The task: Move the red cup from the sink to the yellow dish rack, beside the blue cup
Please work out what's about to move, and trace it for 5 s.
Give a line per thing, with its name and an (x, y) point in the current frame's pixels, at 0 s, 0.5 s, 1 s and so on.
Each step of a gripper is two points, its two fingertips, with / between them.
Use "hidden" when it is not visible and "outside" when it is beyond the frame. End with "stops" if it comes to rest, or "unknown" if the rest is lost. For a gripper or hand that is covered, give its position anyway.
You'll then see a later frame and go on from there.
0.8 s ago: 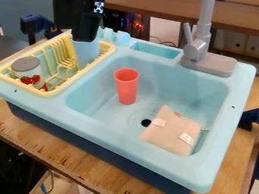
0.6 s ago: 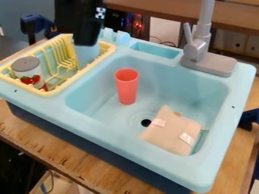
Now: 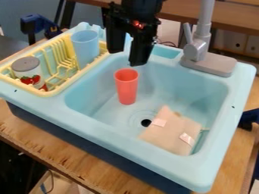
red cup: (127, 86) (127, 86) (127, 86) (124, 84) (113, 72) (101, 60) (90, 49) (52, 10) (34, 9) (38, 22) (49, 33)
black robot gripper: (115, 51)/(138, 64) (121, 58)/(145, 70) (123, 68)/(148, 80) (122, 76)/(146, 89) (111, 65)/(131, 76) (101, 54)/(115, 62) (91, 43)/(100, 49) (52, 7)/(60, 8) (35, 4)/(43, 7) (38, 17)/(46, 21) (48, 28)/(55, 32)

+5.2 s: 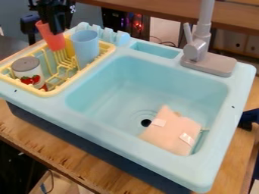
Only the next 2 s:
red cup: (51, 34) (58, 38) (62, 42) (65, 49) (65, 50)
black robot gripper: (51, 29)/(58, 33) (57, 32)/(64, 36) (62, 36)/(69, 41) (63, 42)/(72, 47) (60, 35)/(77, 41)

